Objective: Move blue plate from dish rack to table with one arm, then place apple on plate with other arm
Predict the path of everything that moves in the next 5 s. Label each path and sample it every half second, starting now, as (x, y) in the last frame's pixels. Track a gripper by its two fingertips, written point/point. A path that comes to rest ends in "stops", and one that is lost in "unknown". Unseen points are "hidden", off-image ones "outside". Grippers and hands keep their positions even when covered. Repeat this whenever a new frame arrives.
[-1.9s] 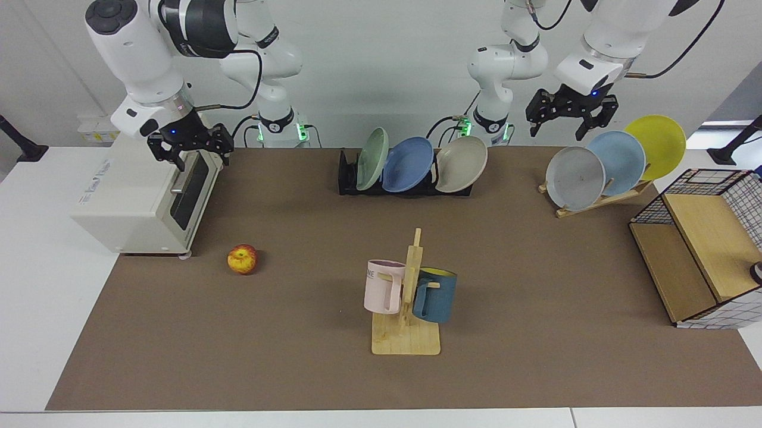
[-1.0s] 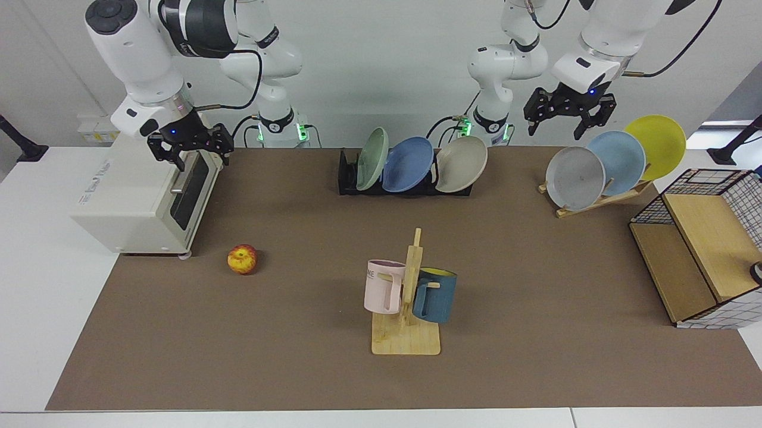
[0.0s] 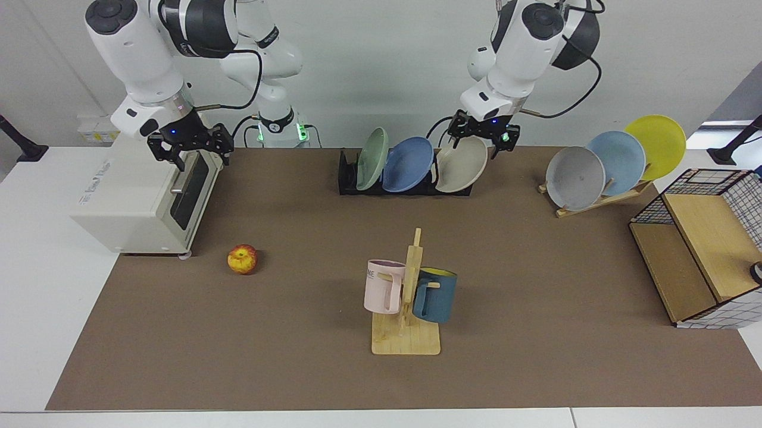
blue plate: (407, 164) (407, 164) (407, 164) (407, 164) (405, 164) (418, 164) (442, 186) (448, 227) (433, 231) (418, 233) (400, 237)
robot's left gripper: (456, 147)/(491, 157) (431, 147)/(461, 158) (412, 155)/(440, 166) (401, 156)/(429, 165) (412, 164)/(419, 166) (429, 162)/(434, 164) (457, 190)/(462, 191) (465, 233)/(468, 235) (448, 236)/(452, 238) (434, 240)/(437, 241) (422, 239)/(438, 246)
robot's right gripper: (185, 169)/(226, 164) (185, 169)/(226, 164) (185, 169)/(226, 164) (185, 169)/(226, 164) (189, 170)/(230, 165) (195, 202)/(235, 196) (202, 243)/(240, 238) (213, 259)/(248, 254) (216, 262)/(252, 256) (224, 263)/(259, 257) (227, 262)/(261, 256)

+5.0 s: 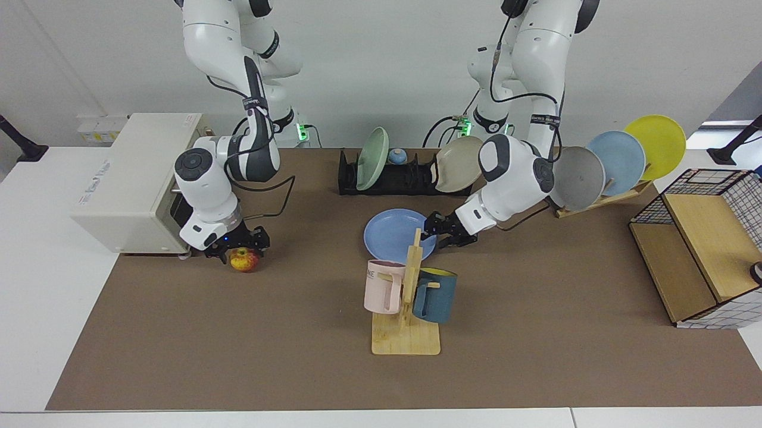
red-yellow apple: (243, 258) (245, 258) (259, 259) (311, 249) (376, 226) (399, 218) (402, 221) stops
robot's left gripper: (422, 239)/(438, 246) (435, 241)/(465, 250) (468, 227)/(503, 234) (497, 183)/(536, 186) (515, 153)/(557, 157) (518, 152)/(560, 156) (524, 150)/(567, 155) (531, 146)/(574, 151) (532, 139)/(575, 142) stops
robot's right gripper: (227, 262)/(261, 256) (232, 266)/(265, 259) (239, 270)/(267, 263) (306, 255)/(334, 253) (367, 230)/(394, 230) (390, 222)/(415, 223) (392, 225)/(416, 225) (391, 229)/(415, 230) (391, 233)/(415, 233) (384, 233)/(414, 233) (329, 223)/(365, 222)

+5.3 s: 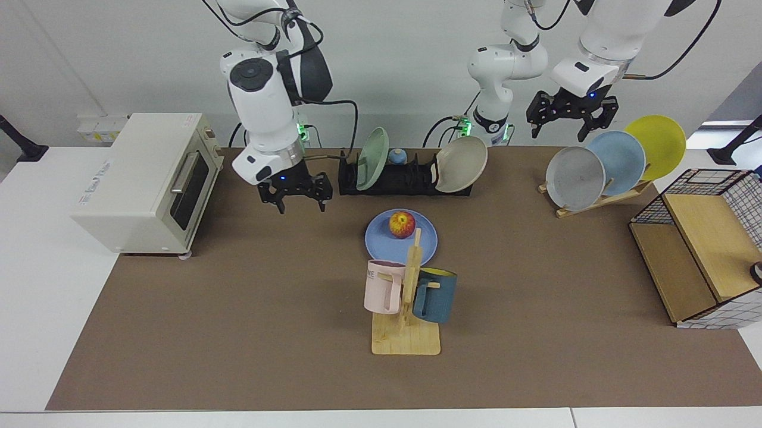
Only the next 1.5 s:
robot's right gripper: (282, 211)/(319, 209) (205, 193)/(244, 186) (165, 184)/(207, 181) (167, 184)/(209, 181)

